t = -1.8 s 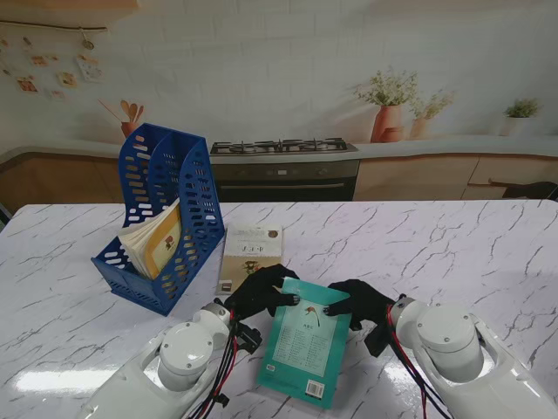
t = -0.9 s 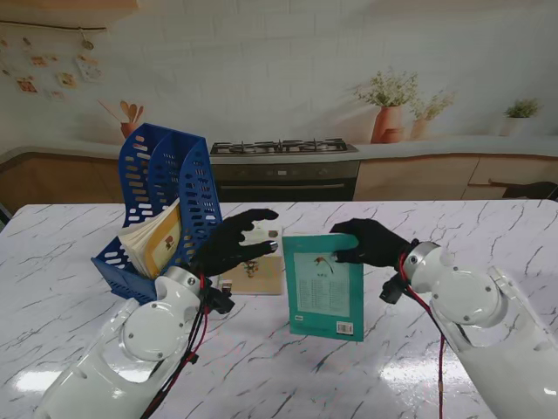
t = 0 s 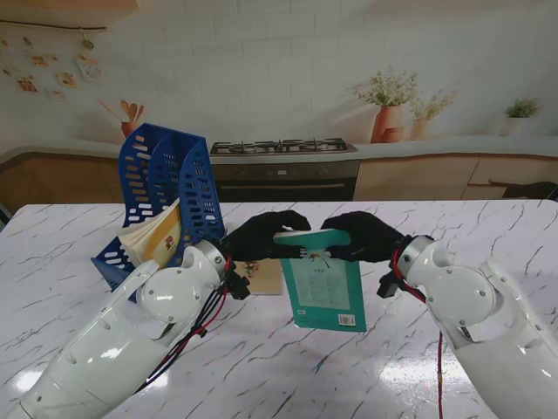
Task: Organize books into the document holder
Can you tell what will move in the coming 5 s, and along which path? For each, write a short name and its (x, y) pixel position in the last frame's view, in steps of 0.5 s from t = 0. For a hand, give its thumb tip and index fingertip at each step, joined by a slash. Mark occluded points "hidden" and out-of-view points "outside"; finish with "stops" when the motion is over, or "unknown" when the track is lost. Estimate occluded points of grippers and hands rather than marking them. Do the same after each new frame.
teal book: (322, 283) (321, 283) (319, 282) (294, 266) (269, 249) (231, 240) (183, 238) (150, 232) (141, 217) (149, 211) (156, 220)
left hand: (304, 252)/(310, 229) (310, 256)/(304, 231) (310, 260)/(304, 235) (287, 244)/(278, 217) (265, 228)/(253, 200) (228, 219)/(214, 190) (182, 215)/(168, 187) (148, 208)/(133, 184) (137, 193)/(120, 172) (147, 189)/(130, 169) (156, 204)/(140, 184)
right hand: (326, 252)/(321, 229) (323, 252)/(319, 230) (325, 253)/(320, 231) (336, 245)/(334, 229) (347, 237)/(348, 227) (351, 234)/(353, 226) (351, 234)/(353, 226) (353, 235)/(354, 227) stops

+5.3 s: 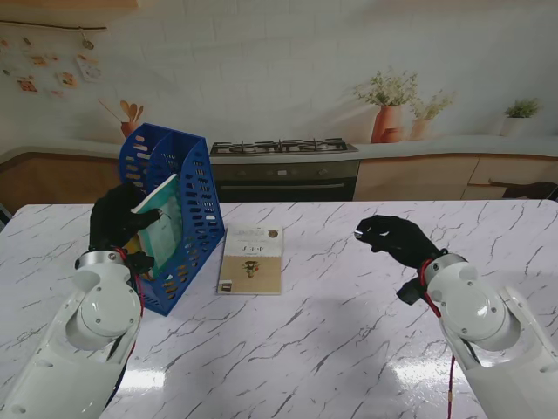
teal book: (160, 226) (162, 233) (162, 240) (161, 244) (157, 243) (152, 240) stops
white and tan book: (251, 259) (251, 259) (251, 259) (251, 259) (251, 259) (251, 259) (251, 259) (251, 259) (251, 259) (262, 274) (276, 293)
left hand: (160, 213)/(144, 193) (165, 221)/(149, 204) (168, 222)/(154, 206) (166, 214)/(156, 197) (178, 199)/(168, 175) (221, 191)/(214, 163) (257, 208)/(254, 186) (269, 235)/(267, 222) (271, 257)/(266, 250) (278, 267)/(273, 260) (286, 280)/(281, 272)
right hand: (356, 235)/(357, 229) (357, 235)/(359, 228) (359, 234)/(361, 228) (359, 234)/(361, 228) (360, 234)/(362, 228) (361, 237)/(364, 230) (362, 242)/(365, 234) (364, 245)/(366, 238) (364, 247)/(366, 240) (358, 254)/(361, 246) (351, 261)/(354, 253)

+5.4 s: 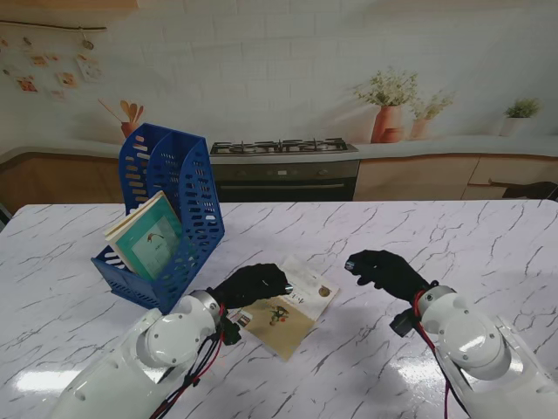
white and tan book: (286, 307) (287, 308) (297, 315) (316, 322) (319, 323) (319, 323) (319, 323) (319, 323) (318, 324) (311, 325) (304, 323)
left hand: (291, 289)/(286, 280) (274, 276)/(267, 271) (285, 293)/(279, 293) (299, 305)/(293, 303) (292, 294)/(290, 289) (282, 286)/(278, 282) (284, 287)/(279, 288) stops
right hand: (346, 266)/(350, 258) (326, 285)/(327, 284) (317, 296)/(318, 301) (325, 296)/(328, 300) (332, 287)/(342, 283) (346, 284)/(359, 288) (337, 280)/(352, 288) (333, 279)/(348, 287) (332, 275)/(345, 287) (335, 271)/(343, 287) (329, 273)/(336, 287)

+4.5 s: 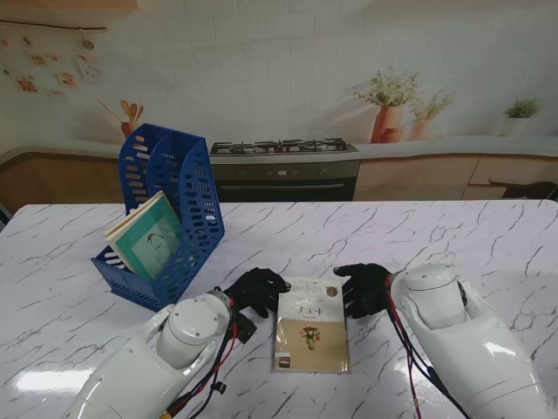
white and tan book: (311, 325) (303, 323) (299, 322) (295, 321) (297, 323) (309, 342) (308, 345) (313, 347) (316, 345) (320, 343) (326, 340)
left hand: (289, 286)/(283, 291) (287, 286)/(282, 287) (289, 290)/(283, 283) (291, 292)/(284, 279) (293, 291)/(286, 275) (291, 297)/(293, 281) (294, 290)/(296, 277) (300, 288)/(306, 272) (302, 288)/(311, 274) (305, 300)/(312, 280) (303, 307)/(312, 279)
right hand: (335, 271)/(343, 287) (329, 273)/(335, 287) (323, 274)/(329, 287) (319, 274)/(324, 286) (319, 273)/(327, 284) (315, 281)/(332, 291) (318, 290)/(317, 281) (318, 290)/(312, 276) (317, 287)/(312, 274) (315, 285)/(309, 273) (313, 284)/(307, 271)

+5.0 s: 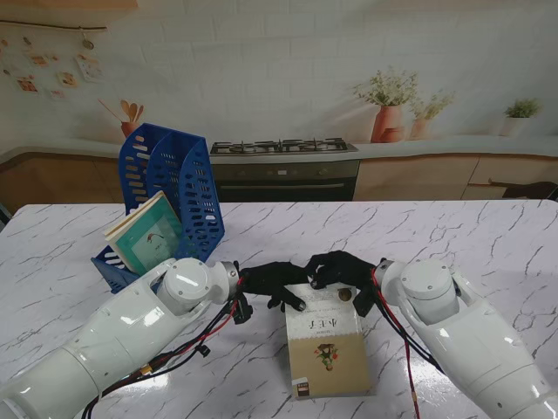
white and tan book: (326, 340) (325, 336) (325, 331) (319, 307) (284, 264) (235, 238) (184, 238) (145, 232) (133, 213) (149, 209) (156, 216)
left hand: (303, 307)/(312, 279) (306, 305)/(311, 276) (309, 303)/(313, 271) (307, 286)/(305, 256) (279, 246)/(270, 217) (233, 218)/(218, 189) (184, 212)/(167, 184) (145, 202)/(126, 177) (132, 183)/(111, 164) (144, 181)/(125, 163) (152, 190)/(135, 171)
right hand: (313, 284)/(307, 271) (311, 280)/(303, 266) (315, 266)/(309, 258) (352, 229)/(346, 224) (359, 233)/(353, 228) (356, 235)/(350, 230) (355, 237)/(349, 232) stops

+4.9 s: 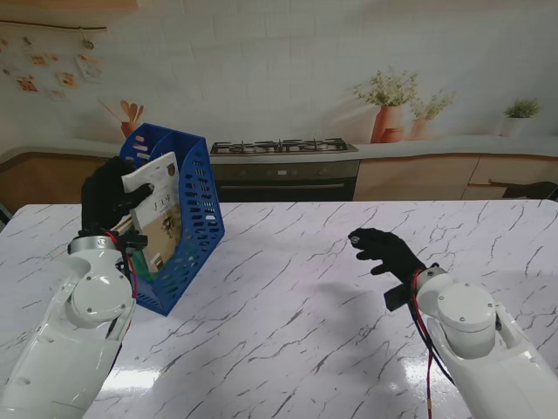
white and tan book: (155, 214) (157, 224) (158, 231) (156, 237) (152, 240) stops
left hand: (152, 188)/(135, 168) (153, 205)/(138, 186) (156, 217)/(143, 200) (156, 217)/(144, 204) (157, 220)/(148, 205) (159, 208)/(148, 188) (200, 196)/(191, 169) (250, 197)/(245, 166) (282, 222)/(281, 195) (278, 250)/(280, 230) (268, 264)/(268, 248)
right hand: (354, 240)/(349, 235) (355, 240)/(350, 235) (356, 240)/(351, 235) (357, 240)/(351, 236) (357, 240)/(351, 236) (357, 240)/(352, 235) (359, 238)/(355, 232) (360, 237)/(357, 229) (360, 238)/(355, 229) (353, 242)/(349, 234) (344, 247)/(340, 240)

